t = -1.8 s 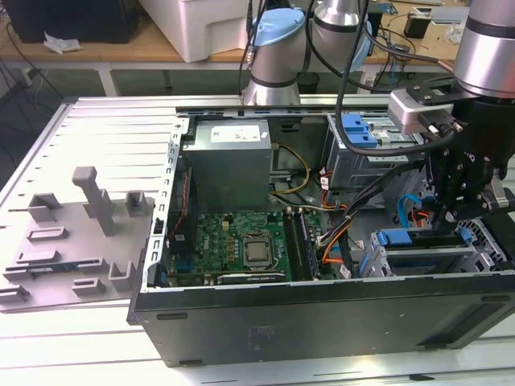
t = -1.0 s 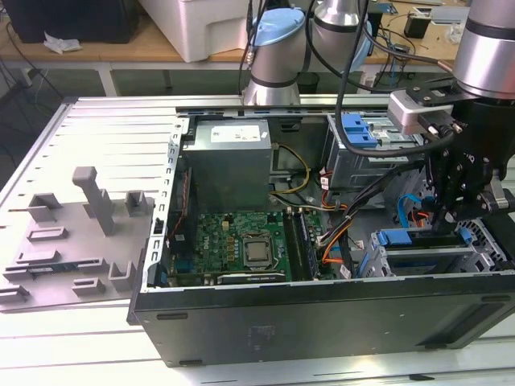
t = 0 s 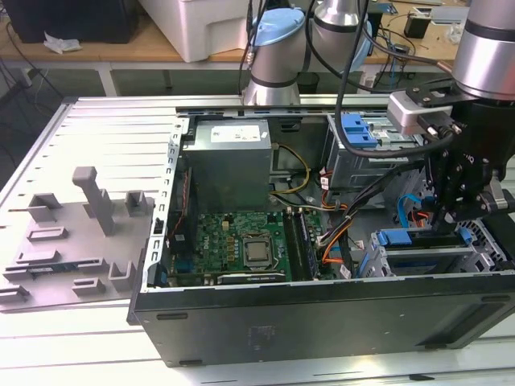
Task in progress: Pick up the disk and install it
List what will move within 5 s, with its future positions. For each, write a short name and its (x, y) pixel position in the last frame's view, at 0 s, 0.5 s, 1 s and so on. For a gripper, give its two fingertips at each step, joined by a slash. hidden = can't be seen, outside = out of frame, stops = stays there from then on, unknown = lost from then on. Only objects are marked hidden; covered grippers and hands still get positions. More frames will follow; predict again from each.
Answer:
gripper: (442, 221)/(444, 225) (441, 222)/(444, 226) (441, 222)/(444, 226) (440, 223)/(443, 227) (440, 223)/(443, 227) (440, 223)/(443, 227) (440, 224)/(443, 228) (441, 222)/(443, 226) (438, 208)/(455, 231) (437, 199)/(462, 231) (438, 196)/(463, 228)

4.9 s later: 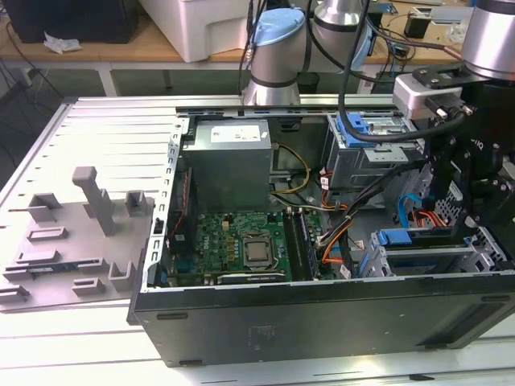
gripper: (438, 197)/(463, 229) (440, 194)/(465, 227) (441, 192)/(467, 224) (441, 185)/(467, 217) (437, 177)/(462, 207) stops

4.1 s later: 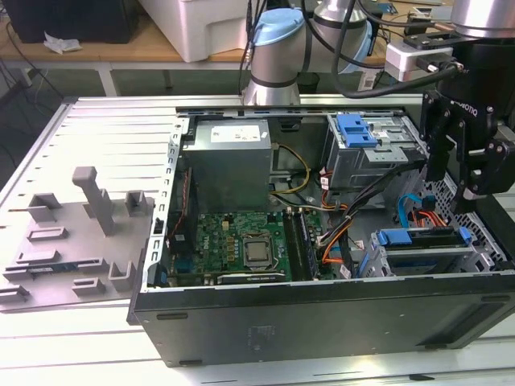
gripper: (436, 178)/(462, 206) (436, 178)/(462, 206) (434, 176)/(461, 203) (428, 180)/(454, 205) (427, 183)/(453, 208) (424, 184)/(449, 209) (421, 187)/(446, 212) (421, 189)/(446, 213) (420, 190)/(446, 213) (423, 196)/(439, 210) (426, 196)/(440, 207)

